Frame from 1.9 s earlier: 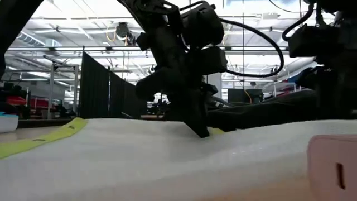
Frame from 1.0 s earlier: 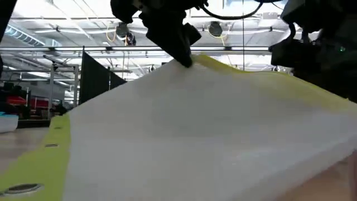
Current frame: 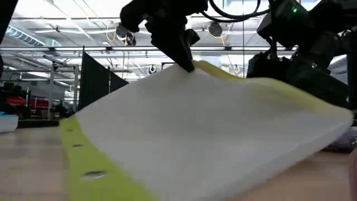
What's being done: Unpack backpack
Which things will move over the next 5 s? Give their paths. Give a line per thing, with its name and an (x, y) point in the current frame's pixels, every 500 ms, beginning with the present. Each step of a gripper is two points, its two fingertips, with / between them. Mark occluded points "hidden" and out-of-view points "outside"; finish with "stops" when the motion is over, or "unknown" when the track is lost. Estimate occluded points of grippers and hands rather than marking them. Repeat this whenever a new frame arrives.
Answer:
white mesh pouch with yellow trim: (192, 128) (189, 146) (187, 156) (186, 145) (164, 132) (134, 137) (122, 137) (75, 135) (75, 139) stops
flat pale green packet: hidden hidden (258, 127) (261, 121) hidden (267, 138) (263, 137) (253, 134) (251, 134) stops
left gripper: (189, 73)/(194, 69) (178, 76)/(182, 72) (162, 99)/(167, 95) (148, 127)/(155, 125) (139, 126)/(147, 125) (146, 117)/(155, 114) (153, 128)/(168, 125) (86, 127)/(107, 125) (152, 118)/(167, 118) (146, 126)/(169, 124) (140, 130)/(164, 127)
right gripper: (276, 131)/(282, 131) (272, 131)/(276, 132) (267, 127)/(272, 129) (267, 128)/(272, 130) (272, 138)/(276, 140) (272, 139)/(276, 142) (267, 139)/(271, 142) (263, 138)/(267, 141) (260, 137)/(263, 140) (258, 137)/(262, 140) (256, 137)/(260, 140)

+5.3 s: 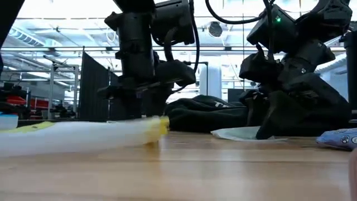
white mesh pouch with yellow trim: (73, 137) (73, 133) (84, 128) (98, 123) (109, 112) (123, 102) (123, 106) (124, 106) (126, 105) (122, 103) (116, 99)
flat pale green packet: (248, 133) (248, 133) (250, 133) (253, 132) (230, 114) (170, 123) (192, 127) (206, 129) (209, 131) stops
purple patterned tissue pack: (343, 139) (343, 139) (343, 139) (343, 139) (343, 139) (343, 139) (343, 139) (343, 139) (343, 138) (294, 121) (213, 93)
left gripper: (136, 128)/(154, 126) (141, 127)/(148, 126) (155, 100)/(160, 99) (158, 93)/(165, 92) (163, 68)/(170, 67) (175, 55)/(182, 53) (172, 60)/(178, 58) (175, 62)/(180, 60) (176, 61)/(181, 59) (176, 58)/(181, 55) (175, 52)/(181, 50)
right gripper: (255, 137)/(259, 140) (255, 137)/(259, 140) (259, 135)/(263, 138) (262, 135)/(266, 137) (238, 117)/(242, 121) (187, 109)/(191, 112) (239, 99)/(258, 88) (313, 100)/(328, 92) outside outside (178, 83)/(184, 90)

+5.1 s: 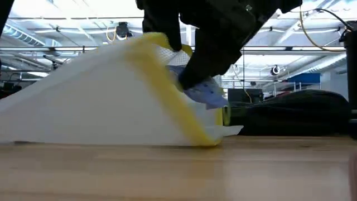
white mesh pouch with yellow trim: (114, 98) (114, 95) (114, 93) (114, 92) (114, 92) (113, 92) (100, 87) (98, 89) (103, 91) (106, 92) (106, 92)
flat pale green packet: (211, 132) (216, 134) (211, 136) (208, 137) (208, 137) (207, 138) (198, 139) (181, 142) (174, 141) (170, 140) (170, 140)
purple patterned tissue pack: (196, 87) hidden (184, 124) (183, 124) (183, 124) (182, 125) (172, 126) (165, 126) stops
pink wall charger: (355, 176) (355, 176) (355, 176) (355, 176) (344, 172) (304, 152) (184, 104) (192, 130) stops
left gripper: (175, 51)/(181, 49) (177, 50)/(183, 48) (175, 48)/(181, 46) (174, 48)/(179, 46) (173, 48)/(179, 46) (173, 47)/(179, 45) (170, 48)/(175, 46) (158, 47)/(164, 45) (163, 46)/(169, 44) (166, 45)/(171, 43) (166, 45)/(171, 43)
right gripper: (178, 83)/(184, 90) (210, 96)/(216, 100) (292, 79)/(299, 81) (312, 111)/(334, 113) (314, 142)/(346, 145) (290, 151)/(322, 155) (186, 107)/(191, 112) (253, 85)/(269, 83) (309, 111)/(323, 118) (345, 128)/(355, 138) (349, 131)/(356, 138)

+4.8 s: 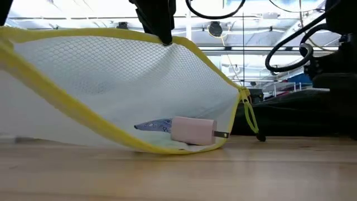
white mesh pouch with yellow trim: (106, 92) (106, 92) (141, 95) (177, 97) (187, 96) (168, 102) (134, 114) (131, 118) stops
left gripper: (166, 45)/(171, 43) (166, 45)/(171, 43) (181, 37)/(187, 35) (197, 29)/(202, 27) (207, 35)/(213, 32) (190, 45)/(198, 36) (148, 45)/(157, 32) (138, 35)/(143, 30) outside outside outside
right gripper: (349, 131)/(356, 138) outside outside outside outside (256, 58)/(262, 61) (228, 80)/(238, 86) (223, 94)/(237, 101) (216, 92)/(227, 98) (213, 92)/(224, 99) (209, 92)/(220, 99)

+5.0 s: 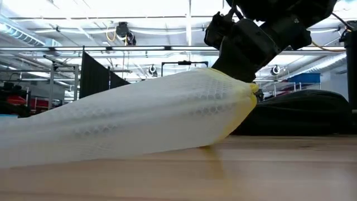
left gripper: outside outside (110, 85)/(124, 87) (117, 107)/(127, 107) (116, 105)/(128, 105) outside outside outside outside outside outside
right gripper: (209, 92)/(220, 99) (207, 93)/(219, 99) (206, 94)/(217, 99) (204, 96)/(215, 101) (205, 96)/(216, 102) (207, 96)/(218, 102) (210, 96)/(220, 102) (214, 96)/(222, 102) (215, 96)/(223, 102) (216, 96)/(224, 101) (218, 95)/(226, 100)

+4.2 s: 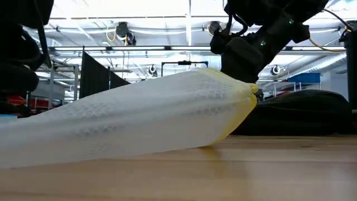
white package with blue stripe: (7, 123) (8, 123) (10, 123) (19, 109) (59, 40) (81, 32) (110, 23) (123, 25) (136, 26) (168, 38) (233, 63)
right gripper: (215, 96)/(223, 102) (217, 95)/(225, 101) (219, 94)/(227, 100) (222, 91)/(230, 96) (229, 80)/(235, 83) (197, 54)/(204, 55) (190, 6)/(198, 16) (192, 11)/(192, 22) (194, 16)/(187, 28) (211, 28)/(201, 40) (256, 47)/(252, 57)

